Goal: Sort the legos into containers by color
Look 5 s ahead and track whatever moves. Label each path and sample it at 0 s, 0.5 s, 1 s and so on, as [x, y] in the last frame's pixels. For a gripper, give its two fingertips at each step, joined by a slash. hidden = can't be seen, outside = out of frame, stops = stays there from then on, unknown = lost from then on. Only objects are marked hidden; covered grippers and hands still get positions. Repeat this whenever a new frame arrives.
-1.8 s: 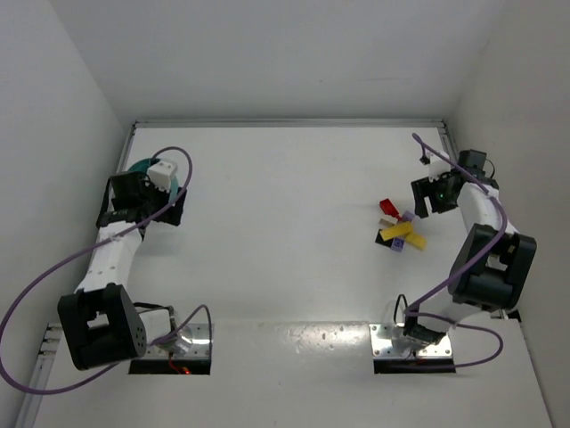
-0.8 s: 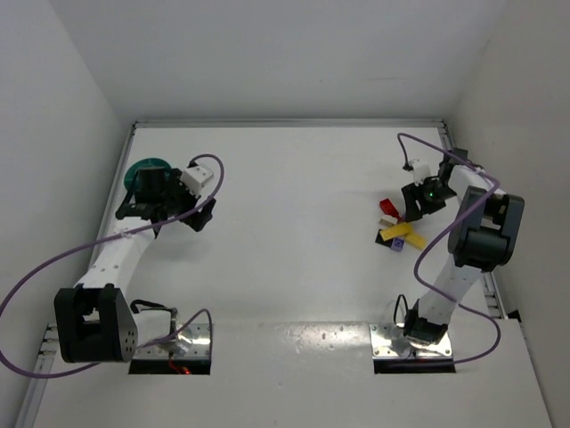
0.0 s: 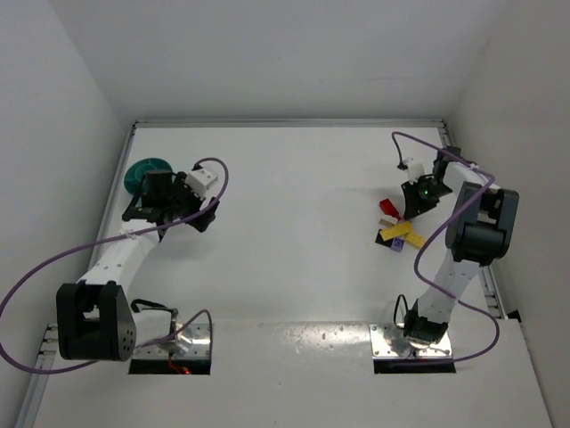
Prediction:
small purple lego brick: [407, 217] [354, 195] [302, 187] [284, 187] hidden hidden hidden [168, 201] hidden hidden hidden
robot's left gripper: [195, 199]/[215, 216] [232, 196]/[246, 213] [274, 182]/[285, 203] [276, 186]/[290, 208] [272, 182]/[284, 199] [276, 188]/[282, 196] [257, 190]/[265, 198] [159, 172]/[171, 173] [154, 182]/[164, 181] stops
robot's right gripper: [406, 217]/[410, 214] [356, 186]/[359, 186] [296, 183]/[297, 185] [282, 183]/[283, 185] [277, 189]/[278, 192] [276, 188]/[278, 192] [284, 179]/[294, 184] [316, 181]/[336, 176] stops

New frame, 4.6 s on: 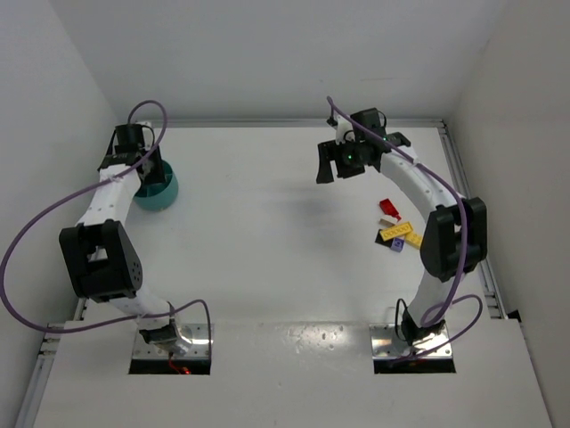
square purple lego brick: [397, 244] [397, 244] [397, 244] [397, 244] hidden hidden [397, 244] [397, 244] [394, 237] [347, 209] [297, 196]
robot's left gripper: [150, 180]/[161, 179] [151, 185]/[161, 183] [147, 182]/[163, 180] [170, 150]/[198, 160] [214, 171]/[238, 188] [214, 169]/[239, 187] [213, 168]/[239, 186] [213, 166]/[238, 185] [209, 167]/[236, 184] [212, 180]/[232, 193] [251, 189]/[267, 204]
robot's right gripper: [318, 180]/[337, 175] [316, 183]/[336, 177] [316, 183]/[336, 178] [357, 223]/[371, 215] [396, 239]/[412, 227] [394, 256]/[408, 244] [393, 256]/[406, 244] [392, 253]/[404, 242] [392, 250]/[401, 243] [342, 194]/[347, 192] [286, 200]/[286, 205]

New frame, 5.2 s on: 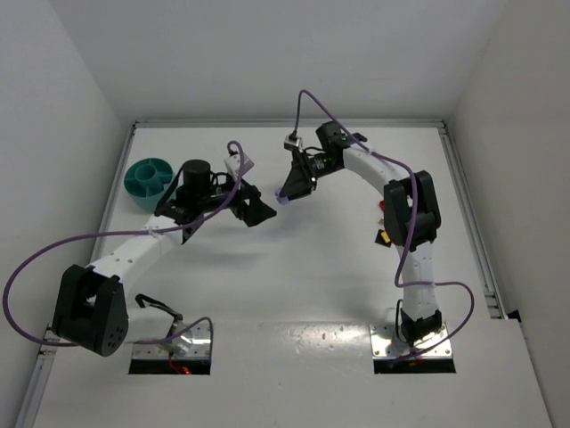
robot's left gripper: [261, 194]/[276, 211] [267, 190]/[282, 211] [267, 192]/[282, 212] [276, 191]/[285, 206] [278, 194]/[285, 206] [274, 190]/[285, 205] [276, 195]/[282, 205] [266, 192]/[273, 200] [214, 175]/[226, 177] [173, 174]/[186, 173] [154, 182]/[167, 180]
robot's right gripper: [280, 196]/[281, 201] [273, 198]/[274, 204] [272, 201]/[272, 207] [271, 203]/[271, 208] [271, 203]/[271, 208] [272, 201]/[272, 206] [272, 201]/[272, 206] [284, 189]/[285, 198] [299, 186]/[310, 187] [301, 192]/[313, 193] [298, 194]/[310, 195]

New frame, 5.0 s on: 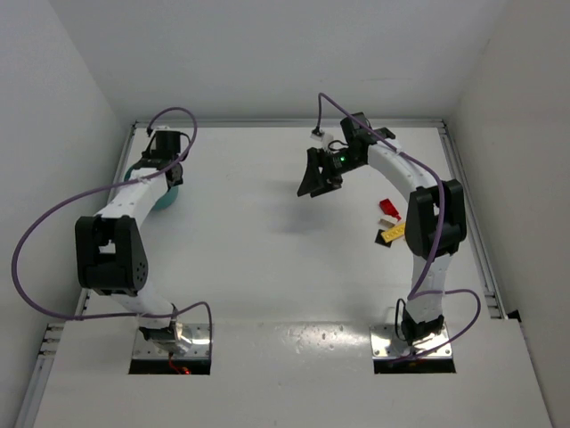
cream lego brick: [388, 221] [388, 221] [388, 221] [388, 221] [388, 221] [388, 221] hidden [388, 221] [389, 222] [378, 220] [339, 209]
robot's left gripper: [154, 183]/[167, 180] [149, 177]/[162, 174] [147, 179]/[160, 176] [145, 179]/[160, 176] [153, 174]/[171, 171] [187, 156]/[211, 167] [202, 180]/[222, 194] [202, 181]/[222, 195] [202, 179]/[222, 193] [201, 179]/[221, 193] [219, 192]/[233, 206]
robot's right gripper: [298, 194]/[310, 195] [298, 194]/[309, 196] [298, 195]/[309, 196] [298, 195]/[309, 196] [300, 197]/[312, 197] [336, 219]/[356, 208] [383, 220]/[399, 209] [383, 224]/[395, 215] [384, 225]/[394, 217] [385, 226]/[391, 222] [356, 202]/[360, 200]

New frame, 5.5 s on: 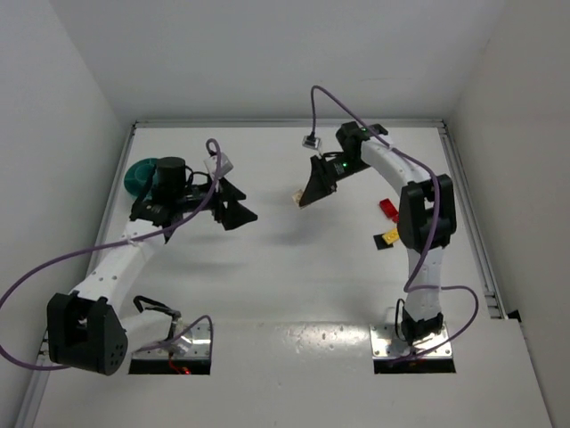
cream lego brick: [299, 198] [287, 225] [277, 243] [275, 247] [273, 249] [273, 249] [269, 251] [254, 247] [194, 219] [139, 189] [125, 190]
robot's left gripper: [247, 196]/[257, 215] [258, 206]/[259, 236] [270, 220]/[265, 250] [273, 224]/[267, 251] [277, 232]/[271, 256] [277, 239]/[272, 257] [276, 241]/[273, 254] [250, 238]/[250, 250] [180, 211]/[186, 220] [124, 186]/[132, 193] [115, 187]/[123, 194]
robot's right gripper: [301, 204]/[301, 204] [289, 232]/[289, 232] [281, 249]/[281, 248] [278, 254]/[278, 254] [277, 253]/[276, 253] [276, 253]/[276, 252] [277, 254]/[277, 252] [292, 240]/[298, 231] [309, 214]/[324, 202] [313, 212]/[329, 200] [315, 211]/[331, 199]

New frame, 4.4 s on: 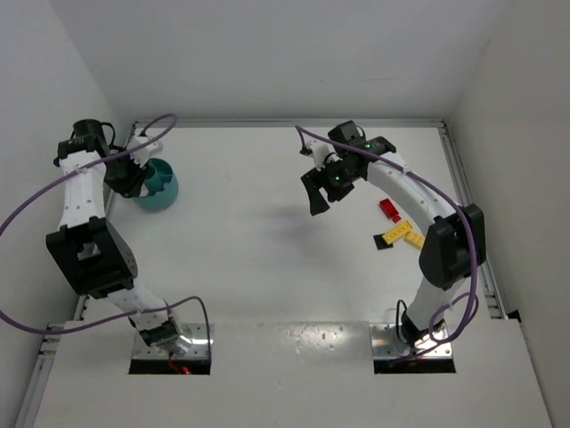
cream lego brick: [142, 189] [125, 190] [130, 189] [135, 188] [138, 192] [140, 195] [140, 195] hidden hidden hidden hidden
large red lego brick: [388, 208] [388, 208] [388, 208] [388, 208] [388, 208] [388, 208] hidden hidden [388, 208] [379, 209] [371, 209]
robot's left gripper: [131, 187]/[139, 194] [114, 186]/[122, 193] [120, 187]/[127, 194] [124, 184]/[131, 191] [128, 180]/[137, 188] [123, 155]/[141, 171] [169, 158]/[190, 175] [187, 181]/[204, 199] [187, 181]/[204, 201] [187, 179]/[204, 199] [182, 178]/[199, 195]
robot's right gripper: [313, 212]/[328, 200] [315, 211]/[331, 199] [315, 211]/[331, 199] [315, 212]/[331, 200] [315, 213]/[331, 201] [328, 222]/[345, 210] [367, 228]/[383, 218] [381, 217]/[394, 206] [378, 215]/[397, 202] [384, 217]/[400, 208] [382, 216]/[388, 212]

